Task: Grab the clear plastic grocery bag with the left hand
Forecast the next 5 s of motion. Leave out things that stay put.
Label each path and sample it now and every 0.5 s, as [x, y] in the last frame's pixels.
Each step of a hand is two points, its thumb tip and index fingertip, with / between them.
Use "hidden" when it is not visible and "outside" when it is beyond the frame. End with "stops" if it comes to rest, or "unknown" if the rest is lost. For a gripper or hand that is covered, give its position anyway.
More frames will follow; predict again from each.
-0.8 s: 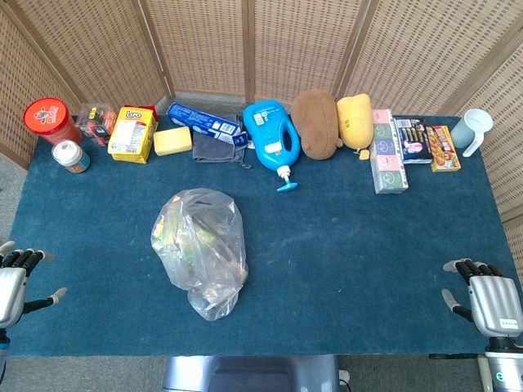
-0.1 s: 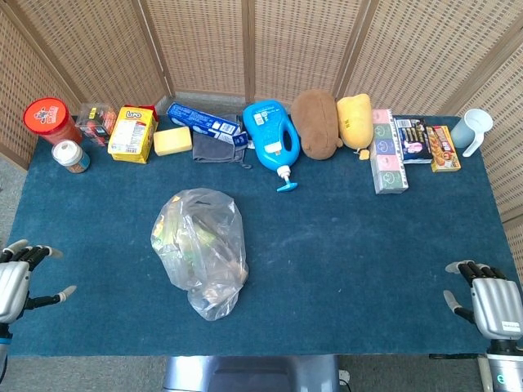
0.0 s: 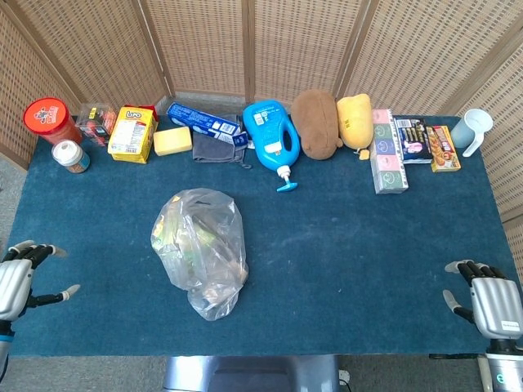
left hand: [78, 286]/[66, 254] [114, 287]/[112, 261] [137, 274]/[137, 251] [157, 261]/[160, 242] [168, 245]/[172, 235] [178, 230]/[183, 224] [190, 223]/[197, 221] [200, 211]/[214, 216] [210, 198]/[233, 205] [188, 185]/[207, 193] [166, 183]/[172, 189]
right hand: [445, 291]/[446, 269] [447, 291]/[449, 268] [450, 292]/[452, 269] [453, 293]/[456, 271] [455, 294]/[458, 273] [457, 296]/[460, 275] [460, 298]/[463, 277] [462, 299]/[466, 278] [462, 298]/[466, 278] [459, 296]/[463, 277] [457, 296]/[461, 277]

